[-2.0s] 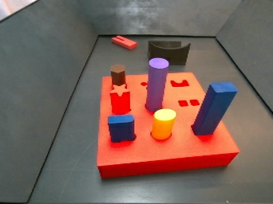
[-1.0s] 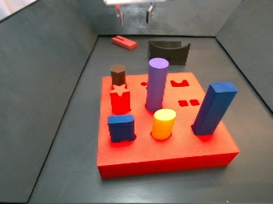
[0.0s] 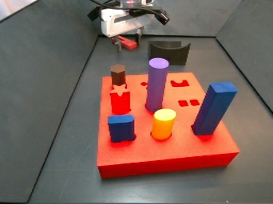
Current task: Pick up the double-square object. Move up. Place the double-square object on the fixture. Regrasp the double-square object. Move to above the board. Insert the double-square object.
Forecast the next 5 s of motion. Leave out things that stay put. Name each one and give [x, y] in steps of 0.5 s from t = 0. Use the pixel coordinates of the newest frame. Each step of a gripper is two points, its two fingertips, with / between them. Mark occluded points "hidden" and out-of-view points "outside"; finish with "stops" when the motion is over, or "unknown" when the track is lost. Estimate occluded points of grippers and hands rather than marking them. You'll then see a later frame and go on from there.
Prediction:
red double-square slotted block: [125, 43] [123, 43] [124, 43] [123, 41] [124, 30] [125, 20] [126, 9] [131, 4] [146, 17] [162, 15] [170, 7]
gripper: [137, 44]/[121, 51] [132, 46]/[125, 49] [133, 46]/[126, 49] [132, 45]/[125, 47] [132, 34]/[125, 36] [133, 20]/[125, 22] [133, 2]/[124, 4] [140, 8]/[129, 9] [155, 24]/[142, 25] [167, 25]/[154, 26] [180, 7]/[167, 8]

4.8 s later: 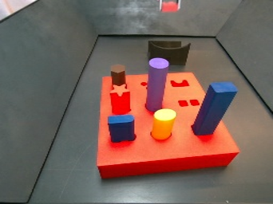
red double-square slotted block: [170, 7] [170, 7] [171, 9] [168, 25] [168, 42] [168, 48] stops
gripper: [178, 9]/[164, 10] [181, 6]/[167, 7] [181, 5]/[168, 6] [178, 23]/[166, 23] [176, 44]/[165, 43] [177, 46]/[165, 45] [187, 36]/[160, 34] [192, 14]/[163, 12] [197, 1]/outside [196, 2]/outside [194, 2]/outside

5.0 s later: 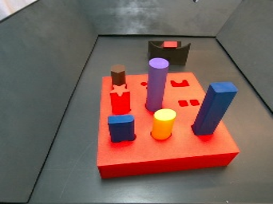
red double-square slotted block: [168, 49] [168, 49] [168, 49] [168, 49] [168, 49] [168, 49] [168, 49] hidden [169, 32] hidden hidden
gripper: [194, 2]/outside outside outside outside [187, 2]/[158, 0] [182, 23]/[155, 22] [180, 39]/[155, 40] [180, 45]/[156, 46] [174, 43]/[163, 43] [177, 21]/[165, 20] [179, 1]/outside

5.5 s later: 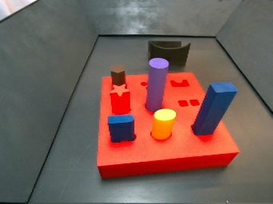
red double-square slotted block: hidden hidden hidden hidden [128, 0] [127, 0] [133, 0] [151, 0] [169, 1] [181, 25] [187, 59]
gripper: outside outside outside outside outside outside outside outside outside [193, 16]/[170, 15] [198, 54]/[177, 53]

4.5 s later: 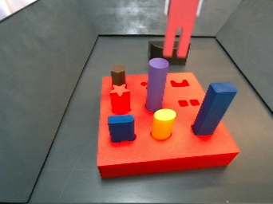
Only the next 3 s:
red double-square slotted block: [181, 25] [187, 59] [192, 69] [197, 79] [194, 81] [193, 86] [192, 92]
gripper: [193, 16]/[170, 15] [198, 54]/[177, 53] [203, 65]/[183, 66] [205, 73]/[187, 75] [201, 74]/[183, 76] [203, 77]/[185, 78] [200, 89]/[182, 91]

